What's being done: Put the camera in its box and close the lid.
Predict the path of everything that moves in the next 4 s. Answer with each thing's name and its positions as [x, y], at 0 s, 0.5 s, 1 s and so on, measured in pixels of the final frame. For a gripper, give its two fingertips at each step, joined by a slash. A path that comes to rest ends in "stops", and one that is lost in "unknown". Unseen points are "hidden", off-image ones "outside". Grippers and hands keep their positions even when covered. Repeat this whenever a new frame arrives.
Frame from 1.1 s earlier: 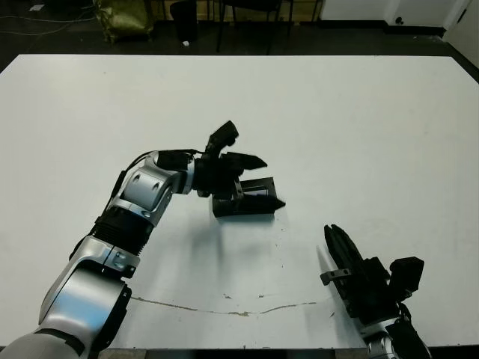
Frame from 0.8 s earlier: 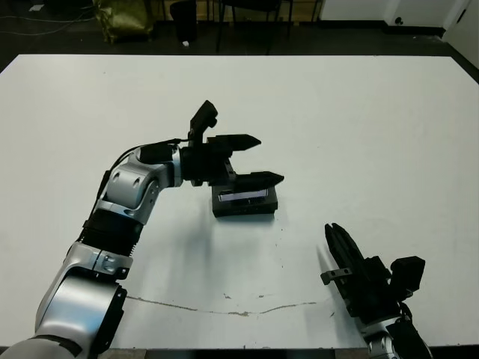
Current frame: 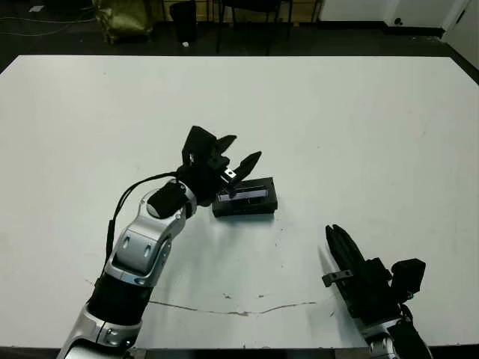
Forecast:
left gripper: [237, 136]/[261, 152] [250, 161]/[256, 164] [250, 173]/[256, 176] [253, 182]/[259, 186] [257, 183]/[262, 187] [252, 179]/[258, 183] [216, 164]/[222, 166] [141, 129]/[147, 129] [97, 179]/[104, 178]
right gripper: [328, 226]/[335, 224] [328, 225]/[335, 223] [328, 224]/[334, 223] [327, 225]/[334, 224] [328, 226]/[334, 224] [329, 223]/[336, 222] [333, 216]/[340, 214] [344, 200]/[350, 199] [346, 178]/[353, 177]

